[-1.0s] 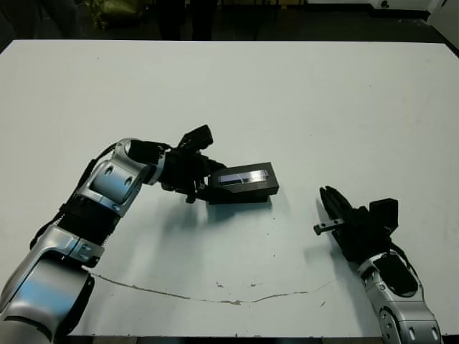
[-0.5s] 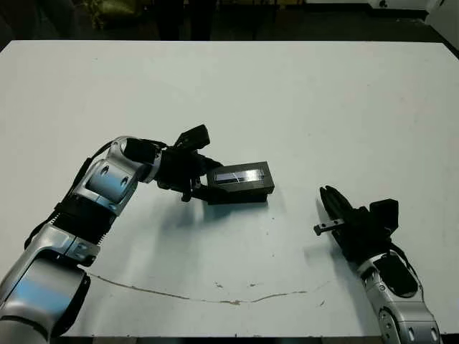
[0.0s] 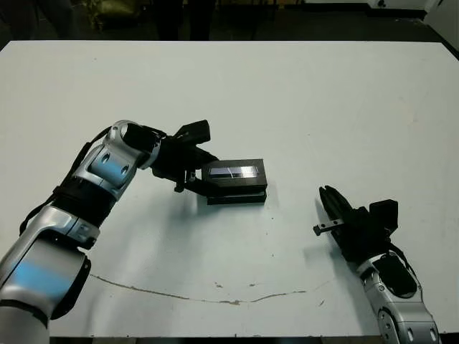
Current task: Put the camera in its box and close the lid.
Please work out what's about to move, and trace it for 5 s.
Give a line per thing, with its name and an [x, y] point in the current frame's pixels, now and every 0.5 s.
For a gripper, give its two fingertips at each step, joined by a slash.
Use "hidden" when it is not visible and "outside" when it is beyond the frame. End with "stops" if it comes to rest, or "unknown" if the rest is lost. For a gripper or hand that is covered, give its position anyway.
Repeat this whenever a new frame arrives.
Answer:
black box lid with camera picture: [234, 177] [236, 179] [236, 182] [236, 184] stops
left gripper: [222, 163]/[222, 191] [224, 164]/[225, 192] [223, 168]/[223, 195] [224, 171]/[225, 199] [225, 173]/[227, 202] [226, 175]/[229, 206] [235, 172]/[237, 208] [244, 169]/[245, 210] [246, 160]/[248, 204] [252, 140]/[256, 184] [181, 106]/[202, 123]
right gripper: [320, 187]/[326, 186] [319, 187]/[325, 186] [319, 186]/[324, 185] [318, 187]/[323, 186] [318, 188]/[323, 187] [318, 189]/[323, 188] [317, 189]/[323, 187] [317, 188]/[323, 187] [317, 188]/[323, 186] [318, 186]/[324, 185] [310, 142]/[316, 140]

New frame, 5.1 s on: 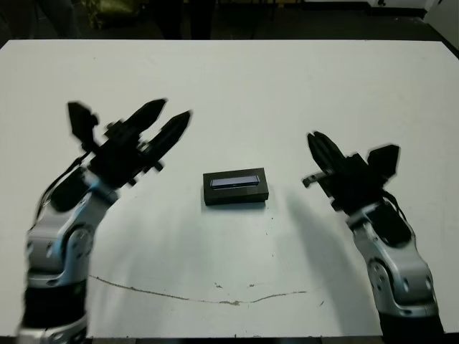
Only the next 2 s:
left gripper: [167, 99]/[191, 111] [139, 131]/[144, 134] [143, 133]/[148, 136] [144, 133]/[149, 136] [133, 140]/[138, 142]
right gripper: [308, 133]/[315, 131] [252, 136]/[259, 132] [242, 167]/[247, 164] [248, 173]/[252, 171] [310, 156]/[316, 154]

